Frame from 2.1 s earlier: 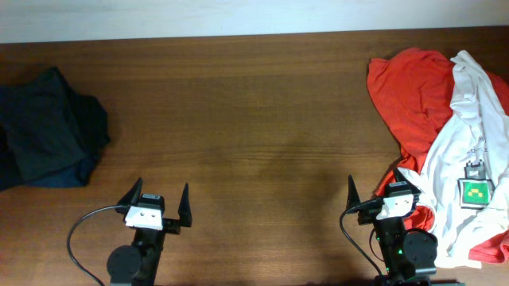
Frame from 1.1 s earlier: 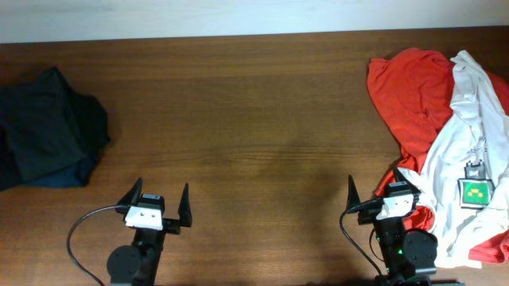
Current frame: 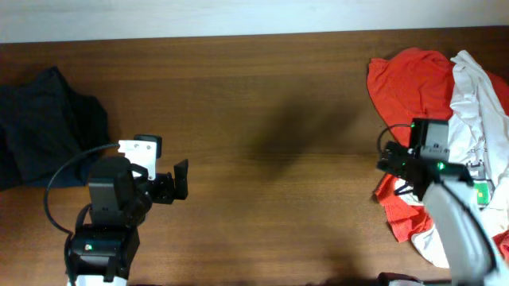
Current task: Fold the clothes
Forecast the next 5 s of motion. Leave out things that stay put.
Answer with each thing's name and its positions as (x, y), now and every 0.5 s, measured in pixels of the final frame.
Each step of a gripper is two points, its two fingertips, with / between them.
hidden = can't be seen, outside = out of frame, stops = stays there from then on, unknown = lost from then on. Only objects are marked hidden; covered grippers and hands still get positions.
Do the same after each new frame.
white printed t-shirt: (469, 171) (469, 171) (468, 169) (405, 163) (340, 160) (301, 157) (279, 144) (238, 123) (226, 122) (226, 122) (212, 139)
robot's left gripper: (143, 159)/(186, 163) (143, 159)/(186, 163) (143, 159)/(186, 163) (143, 159)/(186, 163) (143, 160)/(186, 164) (170, 152)/(206, 160) (246, 171)/(246, 171) (144, 135)/(181, 124) (179, 186)/(201, 170) (185, 177)/(197, 169) (176, 190)/(176, 190)
robot's right gripper: (390, 157)/(426, 171) (406, 175)/(414, 180) (458, 148)/(458, 148) (329, 85)/(331, 83) (226, 61)/(229, 59) (351, 100)/(391, 110) (374, 105)/(414, 119) stops

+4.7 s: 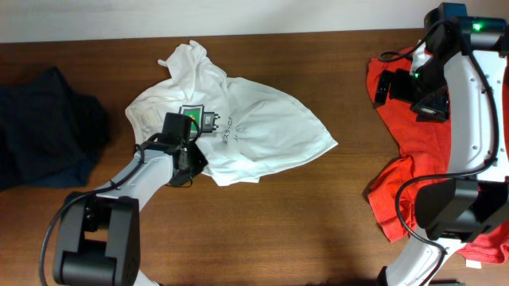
white printed t-shirt: (226, 122) (202, 149) (201, 150) (209, 148) (219, 146) (216, 131) (214, 115) (232, 74) (246, 45) (258, 115) (260, 132)
robot's left gripper: (193, 171)/(197, 168) (135, 193)/(135, 193) (131, 193)/(131, 193) (131, 194)/(131, 194) (131, 182)/(131, 182) (112, 117)/(112, 117) (10, 60)/(10, 60) outside (103, 13)/(103, 13) (159, 172)/(159, 172) (134, 192)/(134, 192)
robot's right gripper: (374, 106)/(415, 118) (350, 135)/(388, 145) (277, 219)/(303, 220) (290, 205)/(290, 205) (356, 144)/(356, 144) (380, 123)/(380, 123) (442, 69)/(443, 69) outside (432, 23)/(433, 23) (389, 170)/(389, 170) (393, 194)/(394, 195)

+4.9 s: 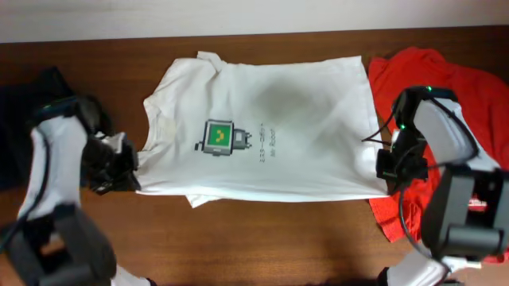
white printed t-shirt: (261, 131) (256, 133) (252, 135) (252, 135) (252, 135) (252, 135) (252, 135) (252, 135) (249, 150) (247, 161) (247, 162)
robot's left gripper: (142, 189)/(142, 189) (123, 154)/(123, 154) (139, 130)/(139, 130) (155, 149)/(177, 140) (194, 159)/(215, 161) (212, 164)/(212, 164) (215, 123)/(215, 123) (142, 148)/(174, 141) (131, 184)/(157, 173) (108, 195)/(139, 181) (107, 179)/(139, 161)
robot's right gripper: (389, 194)/(390, 194) (393, 157)/(393, 158) (370, 120)/(372, 121) (364, 154)/(367, 154) (363, 161)/(365, 162) (363, 161)/(365, 162) (363, 161)/(365, 162) (363, 161)/(366, 162) (363, 172)/(366, 173) (359, 184)/(368, 188) (359, 165)/(359, 165)

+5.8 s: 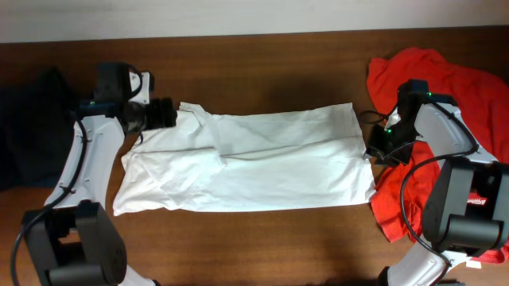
white printed t-shirt: (248, 161) (248, 161) (248, 161) (248, 161) (249, 162) (250, 166) (249, 178) (248, 181) stops
robot's left gripper: (145, 119)/(176, 114) (181, 94)/(200, 91) (179, 107)/(198, 104) (190, 104)/(190, 104) (185, 126)/(185, 126) (175, 128)/(175, 128) (170, 170)/(170, 170) (156, 184)/(176, 179) (146, 164)/(163, 157) (159, 182)/(159, 182) (133, 213)/(146, 206)
robot's right gripper: (364, 157)/(374, 162) (364, 160)/(374, 166) (364, 160)/(374, 166) (363, 124)/(377, 129) (336, 101)/(350, 102) (362, 116)/(363, 116) (377, 160)/(377, 160) (379, 181)/(393, 183) stops

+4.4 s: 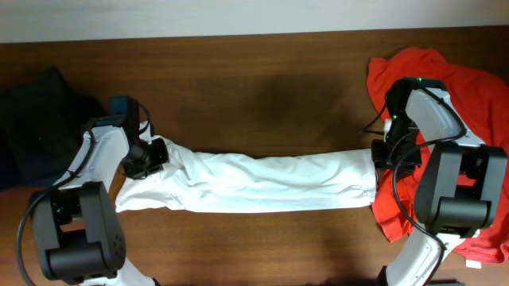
robot's left gripper: (162, 170)/(162, 170) (137, 208)/(140, 207) (133, 183)/(152, 176) (160, 198)/(167, 196) (147, 215)/(151, 213) (138, 230)/(151, 224) (166, 207)/(166, 207) (162, 183)/(162, 183) (137, 186)/(152, 180) (163, 181)/(165, 180) (146, 185)/(147, 185)

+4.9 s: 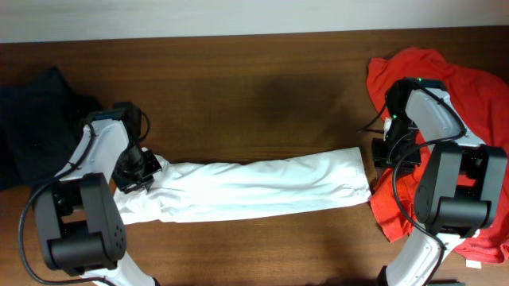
white printed t-shirt: (242, 188) (240, 188) (238, 188) (235, 188) (232, 188) (229, 188) (229, 188) (229, 188) (232, 190) (207, 179) (206, 173)
robot's left gripper: (146, 191)/(147, 191) (132, 203)/(141, 198) (105, 193)/(129, 177) (105, 193)/(130, 176) (105, 193)/(130, 176) (105, 193)/(130, 176) (105, 193)/(130, 176) (120, 186)/(150, 173) (151, 204)/(173, 196) (146, 184)/(146, 184) (153, 162)/(153, 162)
robot's right gripper: (378, 178)/(392, 180) (372, 175)/(391, 178) (352, 186)/(363, 188) (374, 164)/(375, 165) (282, 180)/(283, 179) (270, 187)/(270, 186) (256, 194)/(273, 188) (296, 181)/(314, 179) (306, 176)/(325, 175) (321, 169)/(340, 169) (342, 164)/(362, 165)

